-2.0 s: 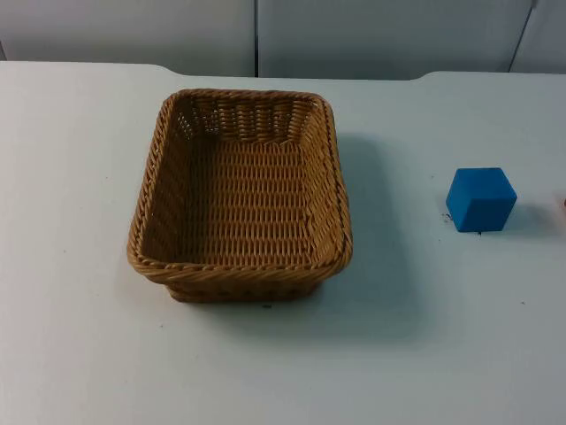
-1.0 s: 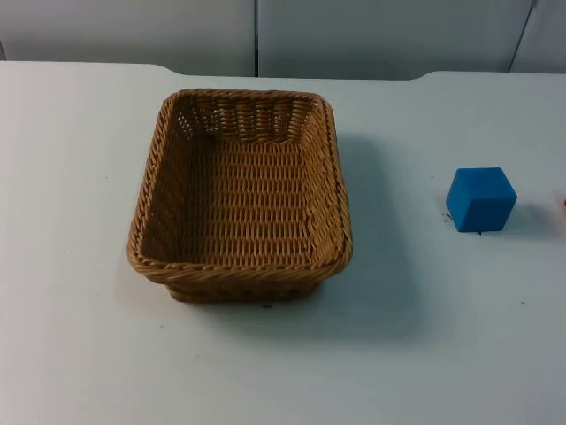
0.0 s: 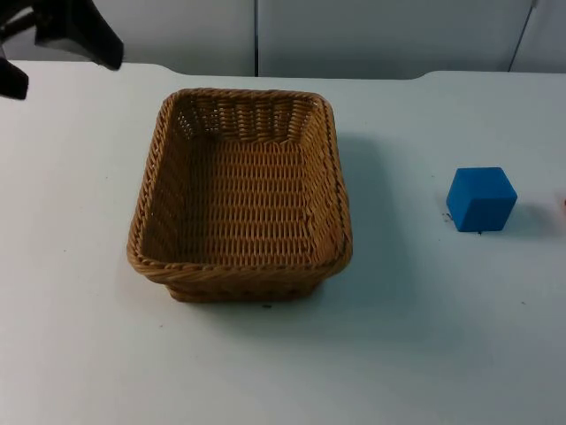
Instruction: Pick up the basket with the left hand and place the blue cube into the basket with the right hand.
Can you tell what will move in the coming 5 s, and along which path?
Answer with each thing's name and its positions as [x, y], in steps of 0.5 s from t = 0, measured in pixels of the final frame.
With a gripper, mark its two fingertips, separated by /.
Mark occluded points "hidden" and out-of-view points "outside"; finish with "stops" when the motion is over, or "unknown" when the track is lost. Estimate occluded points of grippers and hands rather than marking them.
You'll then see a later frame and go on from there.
brown wicker basket: [242, 196] [242, 196] [242, 196] [239, 207] [225, 187] [223, 189] [225, 183] [225, 181] stops
robot's left gripper: [37, 85]/[117, 63] [140, 149]/[208, 136] [145, 197]/[199, 187] [166, 184]/[175, 182] [156, 160]/[165, 156] [130, 168]/[141, 163] [139, 144]/[150, 139] stops
robot's right gripper: outside outside outside outside outside outside outside [564, 21]/outside [486, 111]/[564, 99] [457, 175]/[528, 164] [432, 191]/[500, 187]

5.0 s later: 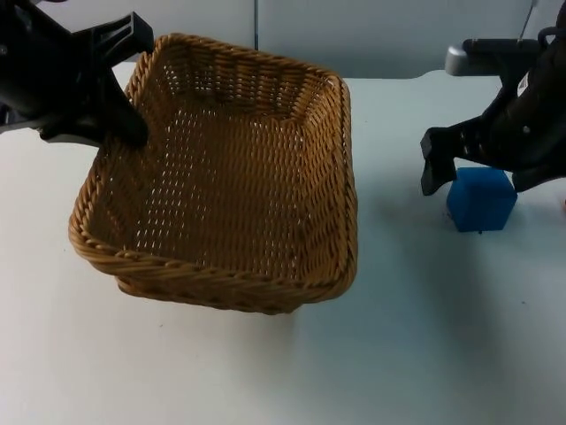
brown wicker basket: [225, 178] [226, 177] [227, 176] [228, 174] [229, 173] [230, 172] [233, 167] [232, 161] [230, 165] [244, 186] [267, 199]
blue cube: [481, 199] [472, 201] [491, 78] [438, 56] [339, 103] [240, 150] [238, 148] [236, 143] [232, 148] [245, 170] [265, 182]
robot's left gripper: [139, 143]/[149, 137] [139, 142]/[149, 136] [139, 142]/[149, 136] [141, 139]/[151, 134] [144, 137]/[154, 131] [144, 136]/[155, 130] [148, 132]/[158, 126] [147, 130]/[157, 124] [142, 131]/[152, 125] [164, 161]/[173, 155] [185, 186]/[193, 180]
robot's right gripper: [432, 191]/[500, 187] [440, 193]/[479, 192] [462, 127]/[502, 126] outside [217, 51]/[264, 40] [202, 143]/[244, 129] [201, 145]/[242, 131] [188, 102]/[256, 78] outside outside outside

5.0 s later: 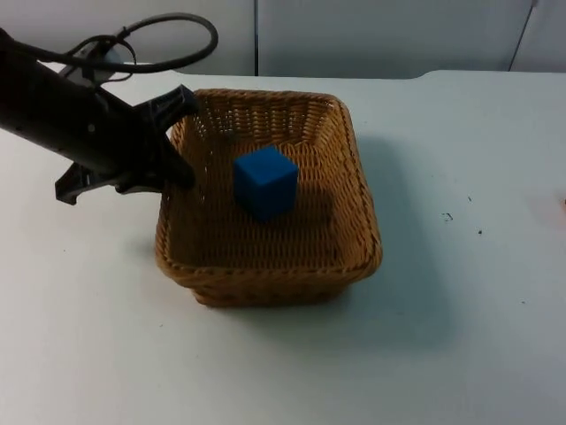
robot's left gripper: [185, 186]/[193, 180] [189, 192]/[197, 187] [181, 198]/[205, 183] [148, 189]/[202, 161] [25, 86]/[90, 62] outside outside outside outside outside outside

